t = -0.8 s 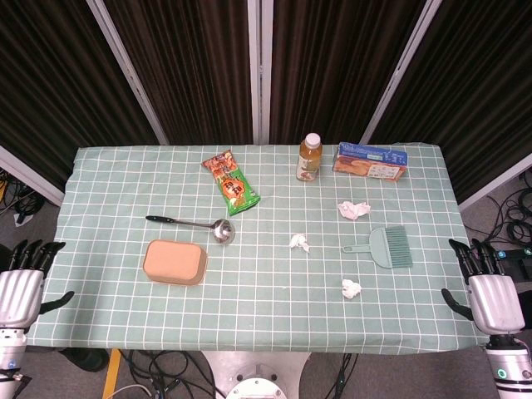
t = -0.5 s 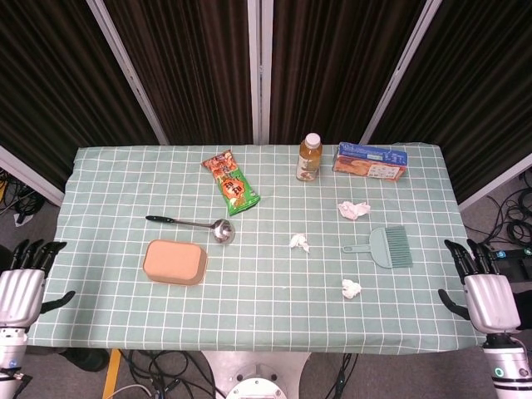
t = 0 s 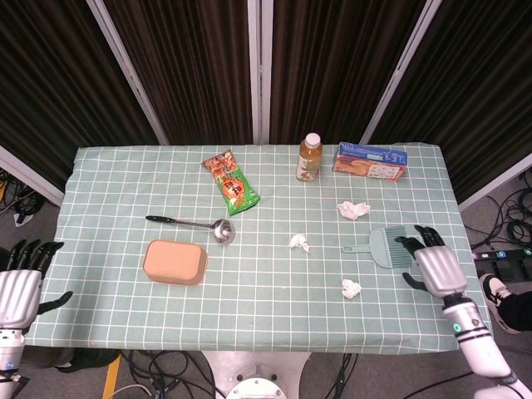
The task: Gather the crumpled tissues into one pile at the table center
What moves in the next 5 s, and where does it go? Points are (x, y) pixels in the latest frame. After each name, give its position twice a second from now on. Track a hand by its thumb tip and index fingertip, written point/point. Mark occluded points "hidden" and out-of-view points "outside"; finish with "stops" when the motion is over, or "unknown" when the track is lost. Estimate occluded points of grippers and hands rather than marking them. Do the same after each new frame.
small green hand broom: (385, 248) (385, 248) (385, 248) (384, 245) (380, 231) (370, 209) (340, 219) (316, 240) (316, 235) (352, 257) (363, 277)
large crumpled white tissue: (353, 210) (353, 210) (353, 210) (353, 210) (353, 210) (353, 210) hidden hidden (307, 243) stops
small twisted white tissue: (299, 242) (299, 242) (299, 242) (299, 242) (299, 242) (299, 242) (299, 242) (290, 247) (285, 246) stops
left robot hand: (72, 293)/(63, 244) (72, 295)/(63, 246) (72, 296)/(63, 248) (71, 297)/(61, 249) (68, 299)/(59, 249) (66, 300)/(56, 249) (64, 301)/(54, 250) (65, 300)/(56, 250) (67, 299)/(58, 249) (72, 298)/(64, 249) (75, 299)/(67, 249)
right robot hand: (404, 273)/(396, 239) (373, 264)/(365, 239) (356, 256)/(348, 240) (358, 252)/(351, 239) (357, 235)/(352, 224) (351, 209)/(346, 197) (323, 220)/(318, 208) (301, 241)/(295, 229) (303, 240)/(298, 228) (340, 256)/(339, 243) (351, 270)/(352, 258)

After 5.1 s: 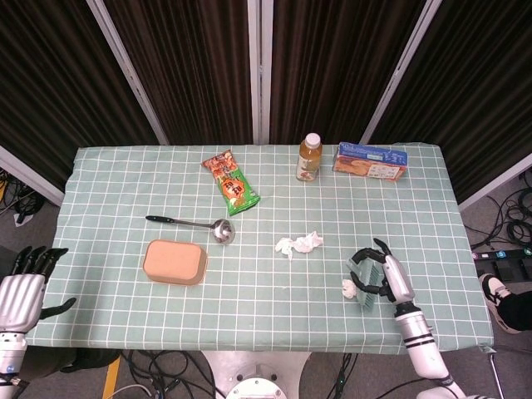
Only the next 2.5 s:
small green hand broom: (364, 281) (330, 265) (307, 250) (317, 239) (365, 236) (384, 245)
balled-up white tissue: (351, 288) (329, 279) hidden (298, 262) stops
right robot hand: (352, 273)/(353, 260) (316, 258)/(318, 246) (293, 244)/(295, 232) (300, 236)/(302, 224) (345, 235)/(344, 223) (363, 246)/(354, 226)

